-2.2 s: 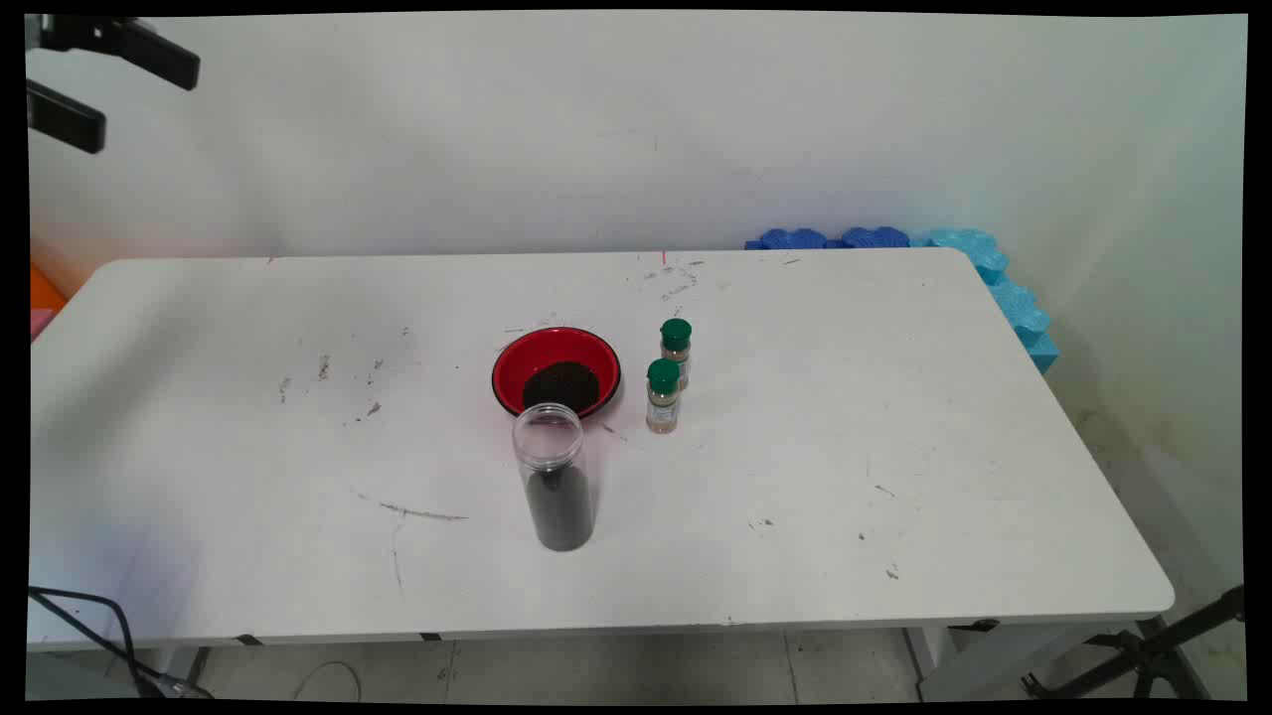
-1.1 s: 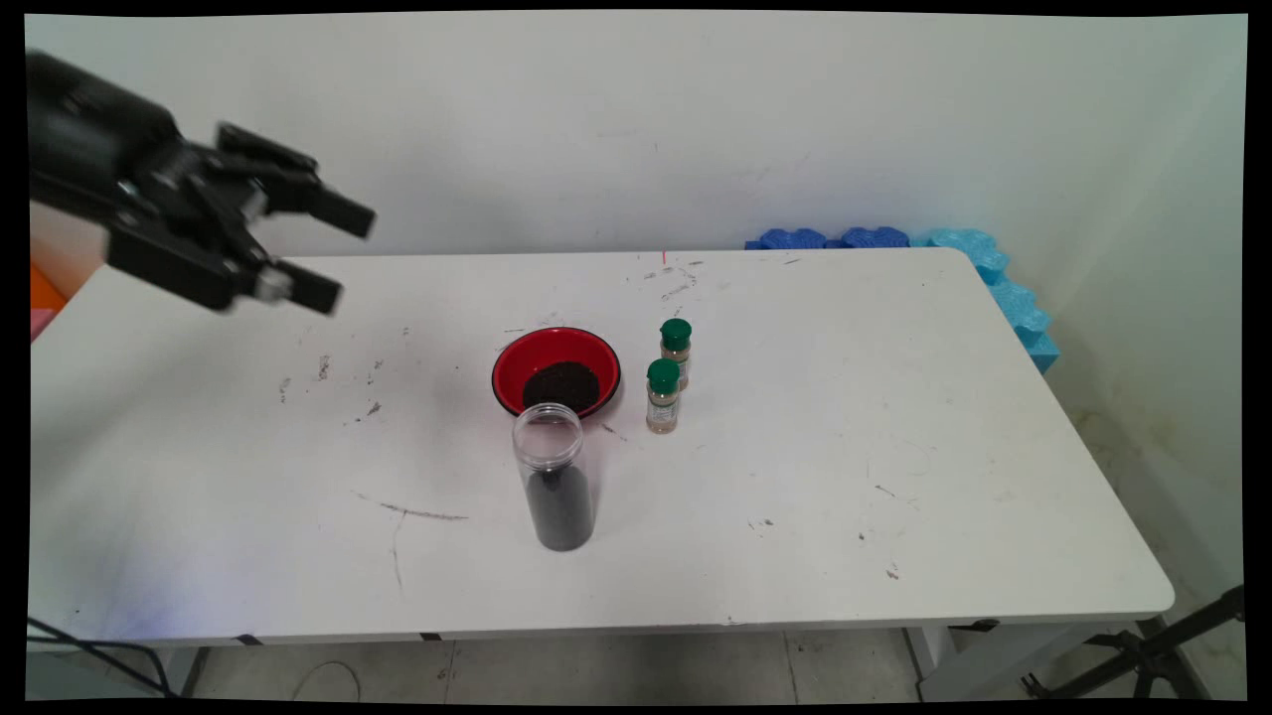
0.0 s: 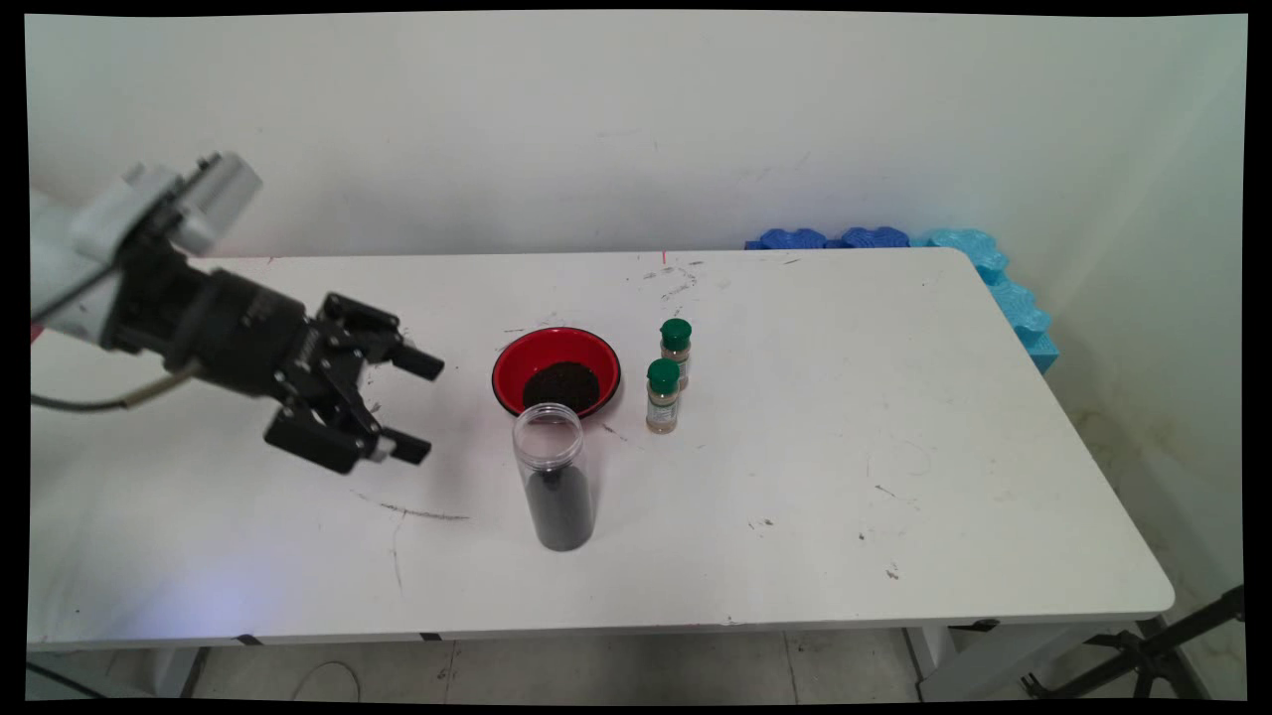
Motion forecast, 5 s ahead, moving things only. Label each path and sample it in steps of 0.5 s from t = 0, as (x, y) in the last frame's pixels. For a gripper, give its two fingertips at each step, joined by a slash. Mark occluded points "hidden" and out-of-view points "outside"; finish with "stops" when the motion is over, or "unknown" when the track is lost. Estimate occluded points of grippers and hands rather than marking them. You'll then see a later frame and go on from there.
clear jar with black granules: (554, 477) (554, 477) (554, 477) (554, 477) (556, 477) (559, 472) (553, 447) (545, 422) (527, 400) (512, 375) (517, 346)
black robot gripper: (425, 453)/(439, 369) (458, 478)/(465, 397) (497, 497)/(499, 418) (534, 504)/(533, 428) (555, 502)/(553, 435) (567, 490)/(563, 438) (557, 468)/(558, 415) (547, 445)/(552, 392) (531, 409)/(538, 369) (520, 364)/(527, 345) (525, 320)/(523, 326)

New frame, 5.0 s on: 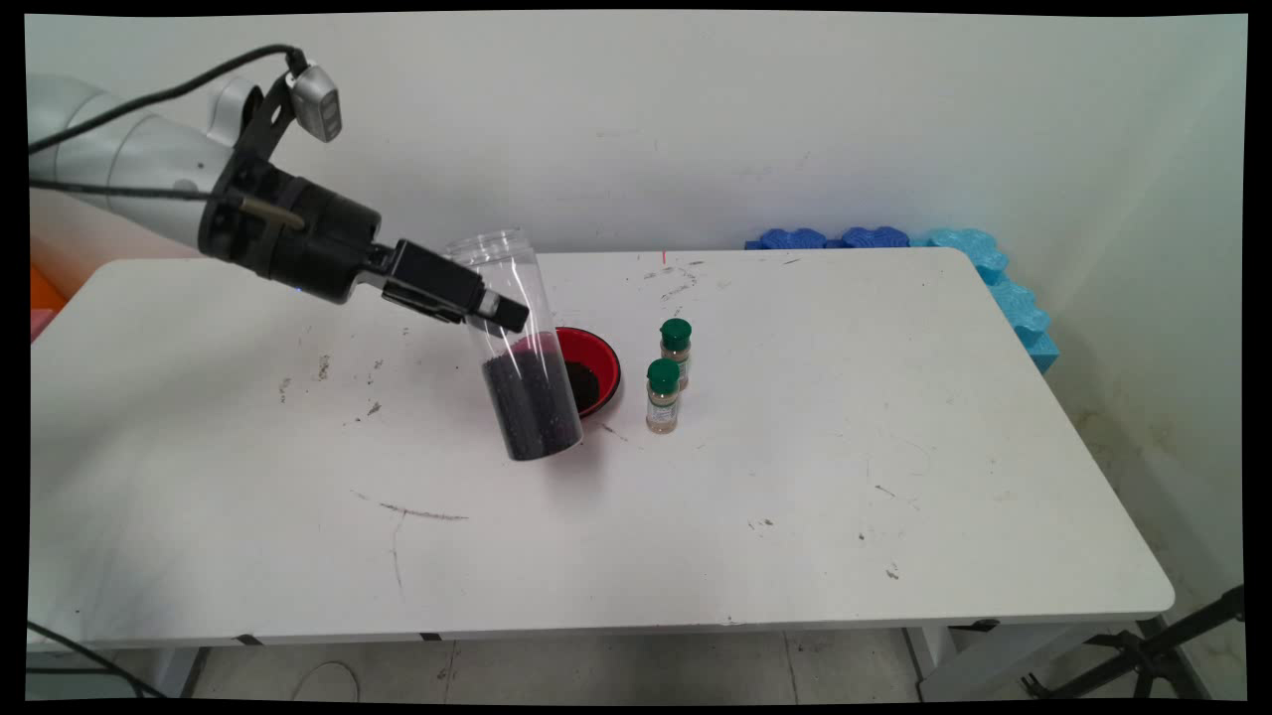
clear jar with black granules: (517, 346) (531, 332) (543, 342) (553, 361) (567, 372) (583, 377) (595, 366) (602, 354) (607, 341) stops
black robot gripper: (525, 320)/(523, 326) (534, 300)/(525, 330) (551, 294)/(531, 340) (561, 313)/(537, 363) (575, 321)/(546, 376) (591, 323)/(557, 383) (600, 309)/(566, 374) (605, 299)/(568, 363) (610, 289)/(568, 351) stops

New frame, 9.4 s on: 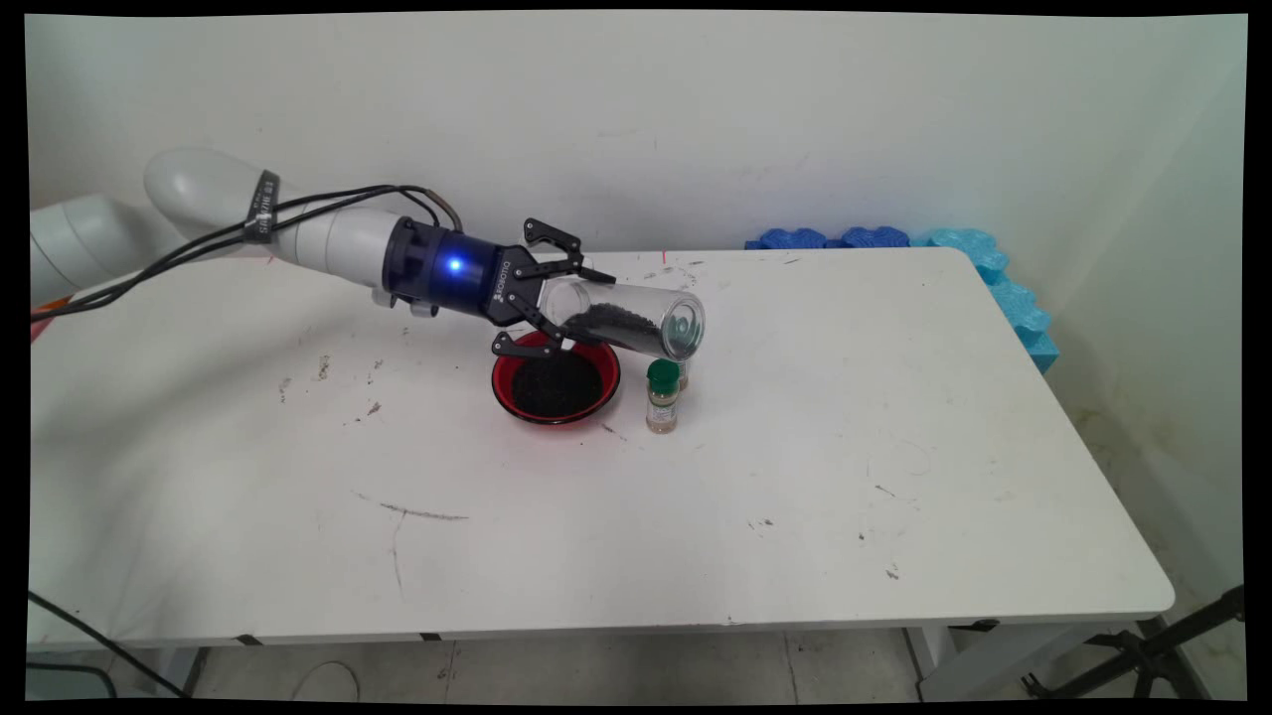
clear jar with black granules: (622, 318) (621, 316) (619, 315) (612, 315) (591, 315) (566, 303) (541, 291) (531, 297) (532, 314) (532, 332) (551, 366)
black robot gripper: (614, 280)/(590, 344) (614, 275)/(591, 338) (614, 270)/(592, 332) (610, 267)/(590, 327) (595, 267)/(579, 320) (569, 261)/(558, 299) (543, 255)/(537, 278) (533, 274)/(532, 277) (533, 310)/(537, 290) (533, 346)/(543, 302) (553, 390)/(561, 334)

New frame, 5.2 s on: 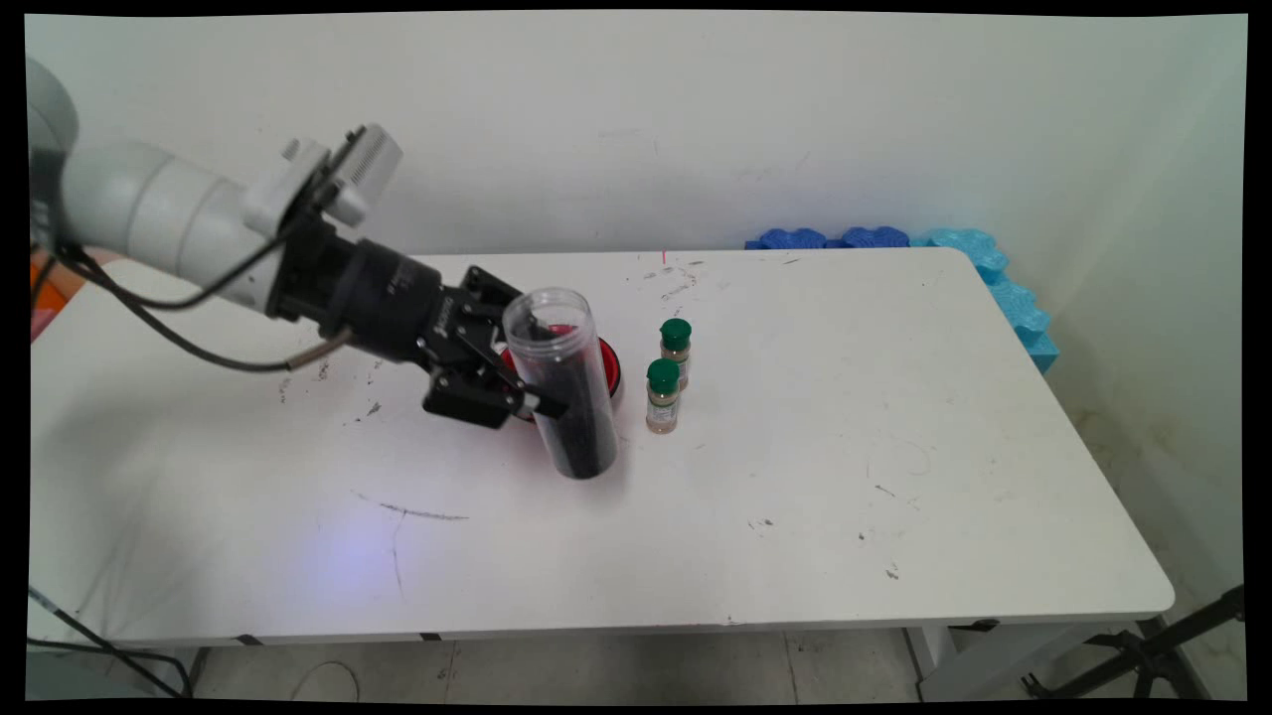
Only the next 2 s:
clear jar with black granules: (562, 383) (575, 419) (584, 451) (586, 460) (588, 469)
black robot gripper: (564, 409)/(570, 352) (581, 445)/(583, 389) (590, 475)/(588, 417) (592, 485)/(590, 427) (594, 495)/(592, 438)

